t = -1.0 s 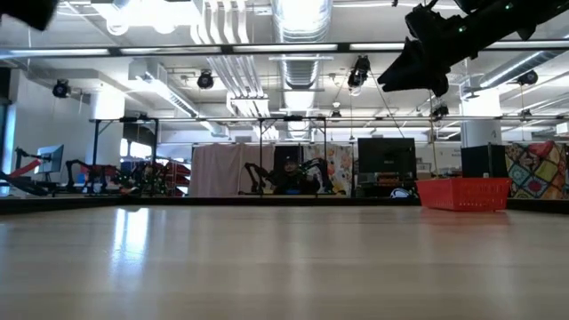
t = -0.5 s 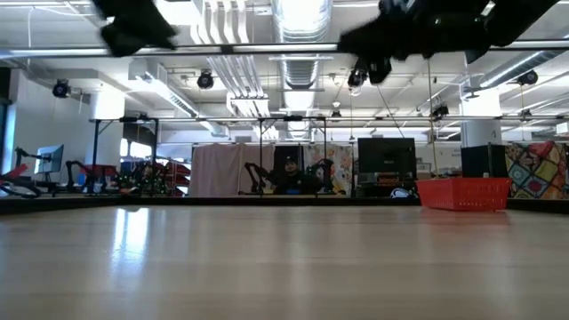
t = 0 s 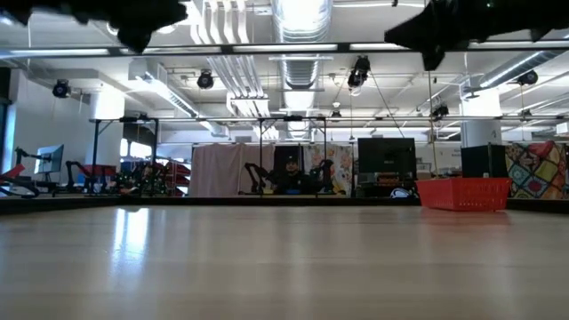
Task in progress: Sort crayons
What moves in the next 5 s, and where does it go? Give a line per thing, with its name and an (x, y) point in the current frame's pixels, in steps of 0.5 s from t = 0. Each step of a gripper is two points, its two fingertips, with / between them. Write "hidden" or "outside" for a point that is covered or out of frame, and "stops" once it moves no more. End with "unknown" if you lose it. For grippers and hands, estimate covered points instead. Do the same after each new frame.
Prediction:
robot's left gripper: (190, 11)/(189, 7) (160, 31)/(159, 28) (146, 46)/(144, 43) (139, 44)/(137, 42) (140, 50)/(137, 47) (139, 49)/(136, 46) (141, 52)/(139, 49) (146, 65)/(144, 62) (130, 42)/(126, 38) (137, 74)/(134, 72) (138, 78)/(135, 75)
robot's right gripper: (378, 31)/(378, 32) (395, 34)/(395, 34) (414, 23)/(414, 24) (419, 30)/(419, 30) (421, 42)/(421, 42) (445, 49)/(445, 49) (441, 76)/(441, 77) (441, 85)/(441, 85) (436, 77)/(436, 77) (436, 75)/(436, 75) (439, 101)/(439, 101)

